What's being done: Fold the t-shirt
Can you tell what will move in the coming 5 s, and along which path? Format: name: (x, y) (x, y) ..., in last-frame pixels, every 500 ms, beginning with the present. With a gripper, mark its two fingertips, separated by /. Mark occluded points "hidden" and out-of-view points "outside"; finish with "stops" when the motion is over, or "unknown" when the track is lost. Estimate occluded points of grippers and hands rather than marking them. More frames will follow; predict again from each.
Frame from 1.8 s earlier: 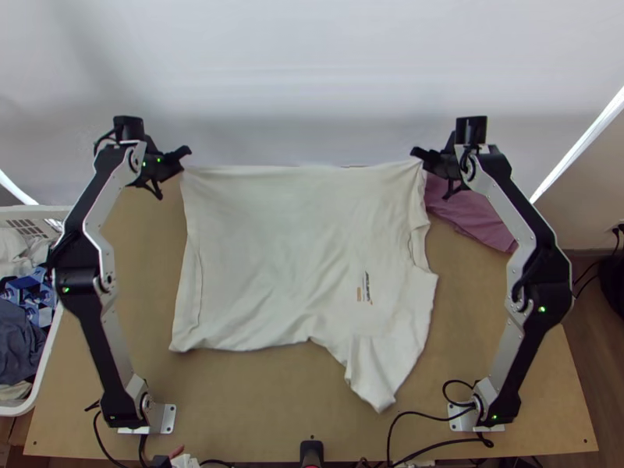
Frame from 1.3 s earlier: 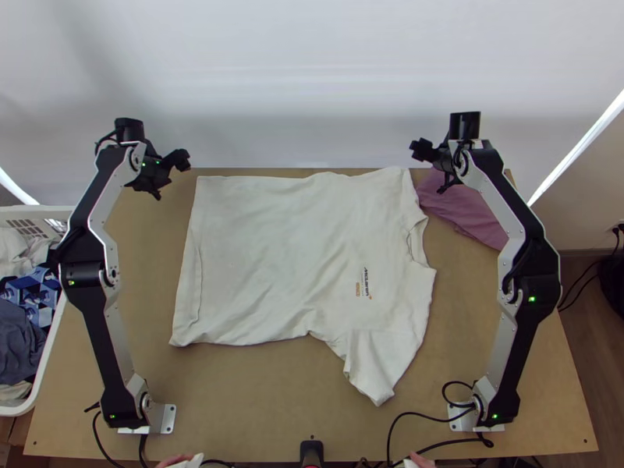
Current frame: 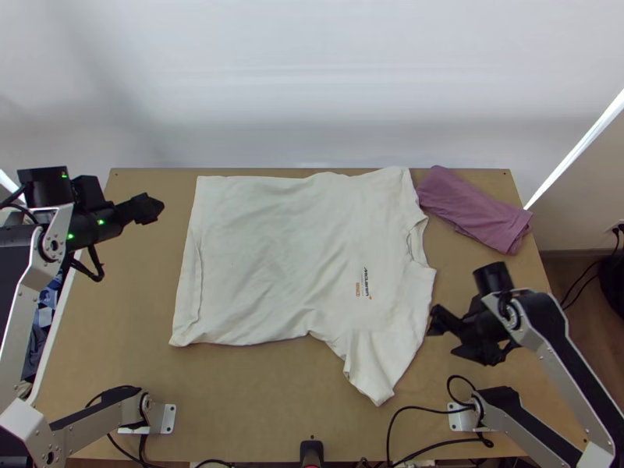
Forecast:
white printed t-shirt: (312, 266) (312, 266) (312, 266) (312, 266) (312, 266) (312, 266) (312, 266) (312, 266) (305, 237) (297, 209) (301, 136)
robot's left gripper: (149, 208)/(149, 208) (150, 213)/(150, 213) (149, 215)/(149, 215) (158, 257)/(158, 257) (155, 305)/(155, 305) (154, 344)/(154, 344) (169, 343)/(169, 343) (178, 341)/(178, 341) (176, 282)/(176, 282) (134, 210)/(172, 204) (65, 108)/(109, 91)
robot's right gripper: (439, 340)/(439, 340) (425, 340)/(425, 340) (420, 338)/(420, 338) (418, 339)/(418, 339) (419, 334)/(419, 334) (419, 334)/(419, 334) (419, 334)/(419, 334) (419, 334)/(419, 334) (423, 292)/(423, 292) (448, 177)/(448, 177) (496, 67)/(496, 67)

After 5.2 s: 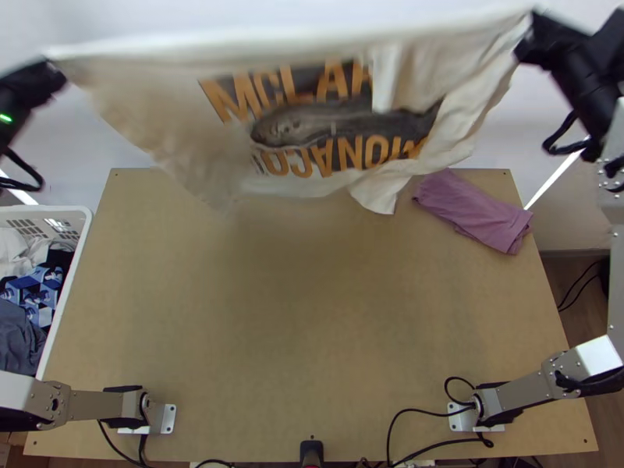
white printed t-shirt: (302, 107) (307, 103) (325, 331) (283, 344) (299, 333) (301, 315) (303, 296) (303, 277) (304, 281) (304, 289) (304, 294)
robot's left gripper: (10, 59)/(58, 37) outside outside (43, 217)/(43, 217) (113, 234)/(136, 223) (134, 208)/(144, 202) (158, 192)/(158, 192) (156, 187)/(174, 175) (151, 199)/(178, 181) (154, 229)/(182, 212) (155, 253)/(174, 241)
robot's right gripper: outside outside outside (508, 236)/(508, 236) (438, 230)/(438, 230) (422, 204)/(422, 204) (412, 187)/(412, 187) (408, 166)/(408, 166) (412, 181)/(412, 181) (421, 199)/(421, 199) (417, 228)/(417, 228)

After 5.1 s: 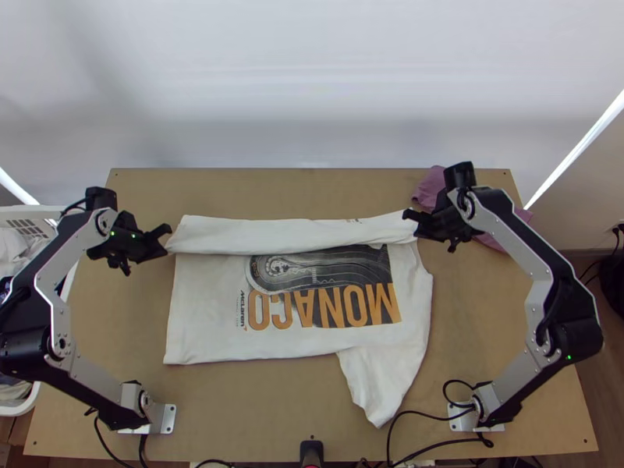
robot's left gripper: (152, 260)/(179, 243) (166, 256)/(166, 256) (160, 255)/(160, 255) (162, 256)/(162, 256) (162, 259)/(162, 259) (160, 306)/(160, 306) (157, 362)/(157, 362) (165, 355)/(165, 355) (168, 360)/(168, 360) (164, 352)/(164, 352) (145, 316)/(177, 330)
robot's right gripper: (417, 232)/(417, 232) (437, 240)/(437, 240) (442, 321)/(442, 321) (430, 363)/(430, 363) (421, 355)/(421, 355) (420, 353)/(420, 353) (420, 351)/(420, 351) (420, 351)/(420, 351) (420, 351)/(420, 351) (429, 345)/(429, 345) (434, 332)/(434, 332)

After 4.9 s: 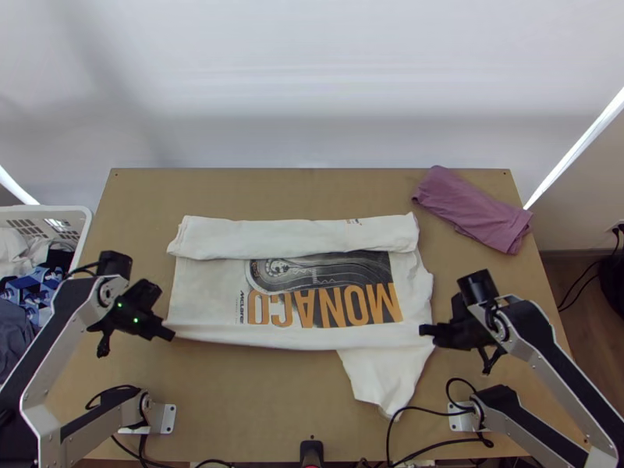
white printed t-shirt: (307, 290) (306, 277) (304, 265) (303, 255) (302, 252) (302, 250) (302, 249) (302, 250) (302, 250) (305, 250) (275, 249)
robot's left gripper: (146, 324)/(177, 338) (144, 297)/(177, 310) (143, 259)/(178, 267) (149, 228)/(184, 233) (157, 222)/(190, 224) (171, 221)/(182, 221) (173, 219)/(173, 219) (167, 238)/(167, 238) (175, 244)/(175, 244) (202, 242)/(202, 242) (191, 237)/(191, 237)
robot's right gripper: (434, 340)/(434, 340) (433, 307)/(433, 307) (425, 264)/(425, 264) (414, 222)/(414, 222) (407, 211)/(407, 211) (407, 204)/(407, 204) (416, 202)/(416, 202) (451, 178)/(451, 178) (445, 187)/(445, 187) (455, 190)/(455, 190) (462, 187)/(462, 187)

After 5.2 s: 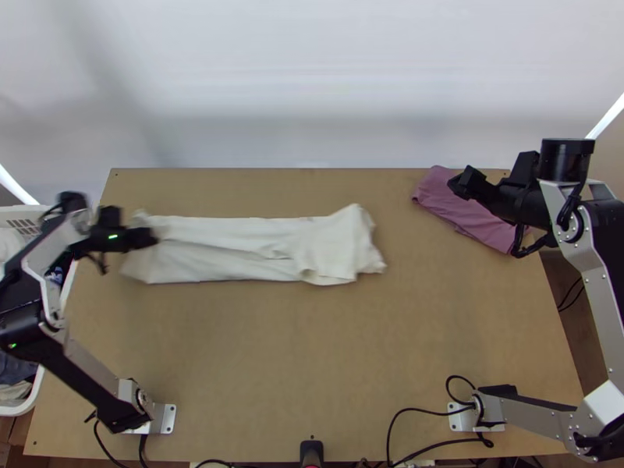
white printed t-shirt: (254, 249) (251, 243) (288, 238) (299, 241) (308, 247) (308, 247) (308, 247) (303, 247) (297, 247) (310, 231) (382, 171)
robot's left gripper: (155, 241)/(155, 241) (173, 222)/(173, 222) (266, 208)/(266, 208) (314, 224)/(314, 224) (349, 209)/(349, 209) (273, 146)/(273, 146) (220, 125)/(220, 125) (204, 129)/(204, 129) (185, 126)/(185, 126) stops
robot's right gripper: (463, 188)/(463, 188) (460, 195)/(460, 195) (459, 195)/(459, 195) (460, 192)/(460, 192) (441, 204)/(441, 204) (377, 236)/(377, 236) (362, 227)/(362, 227) (336, 223)/(336, 223) (319, 223)/(319, 223) (329, 201)/(329, 201) (393, 141)/(393, 141)

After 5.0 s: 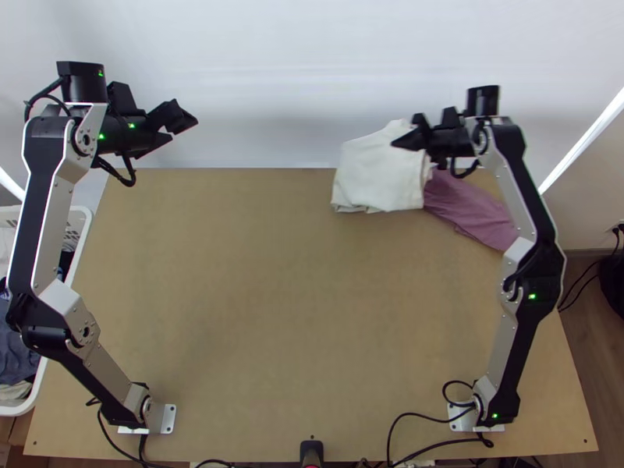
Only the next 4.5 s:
white printed t-shirt: (382, 171) (435, 146) (461, 155) (468, 176) (474, 193) (477, 200) stops
robot's left gripper: (185, 127)/(185, 127) (186, 130)/(186, 130) (188, 131)/(188, 131) (190, 131)/(190, 131) (191, 131)/(191, 131) (188, 128)/(188, 128) (176, 124)/(176, 124) (102, 93)/(102, 93) outside (30, 183)/(30, 183)
robot's right gripper: (393, 141)/(393, 141) (452, 118)/(452, 118) (482, 125)/(482, 125) (492, 151)/(492, 151) (506, 184)/(506, 184) (585, 159)/(585, 159) (547, 156)/(547, 156) (557, 168)/(557, 168) outside (593, 194)/(593, 194)

